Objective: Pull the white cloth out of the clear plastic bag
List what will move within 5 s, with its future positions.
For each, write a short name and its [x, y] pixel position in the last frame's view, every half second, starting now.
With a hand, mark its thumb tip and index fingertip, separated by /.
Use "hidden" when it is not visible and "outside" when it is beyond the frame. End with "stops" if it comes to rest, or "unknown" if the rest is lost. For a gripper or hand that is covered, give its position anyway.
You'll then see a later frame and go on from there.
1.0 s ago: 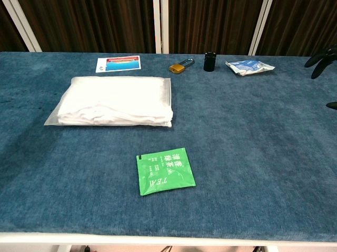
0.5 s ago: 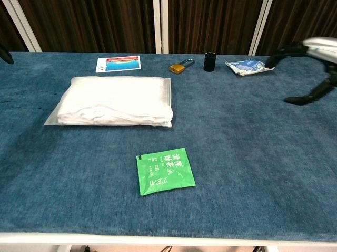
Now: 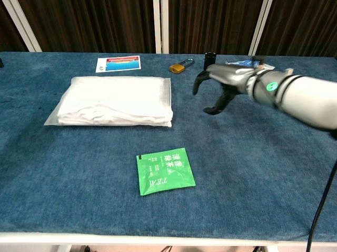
white folded cloth: [115, 101] [113, 100] [107, 100] [102, 100] [117, 98] [128, 94] [129, 94] [126, 94] [127, 93] [129, 93] [147, 94]
clear plastic bag: [113, 101] [111, 101] [106, 100] [100, 101] [116, 99] [126, 94] [127, 94] [124, 95] [125, 94] [124, 94] [110, 98]
left robot hand: [0, 105]/[3, 67] outside outside outside [0, 111]/[3, 72] [52, 123]/[71, 86] [65, 131]/[72, 102] [72, 132]/[72, 111] [71, 119]/[70, 110] [70, 118]/[68, 111] [50, 116]/[49, 110]
right robot hand: [204, 110]/[194, 94] [171, 115]/[167, 98] [162, 115]/[158, 96] [156, 118]/[154, 106] [172, 104]/[170, 95] [183, 91]/[181, 82] [184, 84]/[182, 75] [180, 87]/[177, 77] [180, 87]/[178, 79] [183, 87]/[182, 79] [206, 86]/[205, 78]

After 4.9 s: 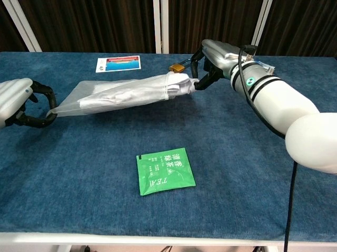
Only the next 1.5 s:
white folded cloth: [137, 92] [187, 100] [249, 100] [261, 112]
clear plastic bag: [113, 96] [95, 106] [94, 109] [98, 113]
left robot hand: [55, 115]/[54, 109] [31, 120]/[29, 113] [23, 120]/[22, 114] [32, 139]/[39, 90]
right robot hand: [196, 86]/[195, 78] [245, 85]/[244, 75] [312, 76]/[311, 66] [328, 107]/[314, 69]

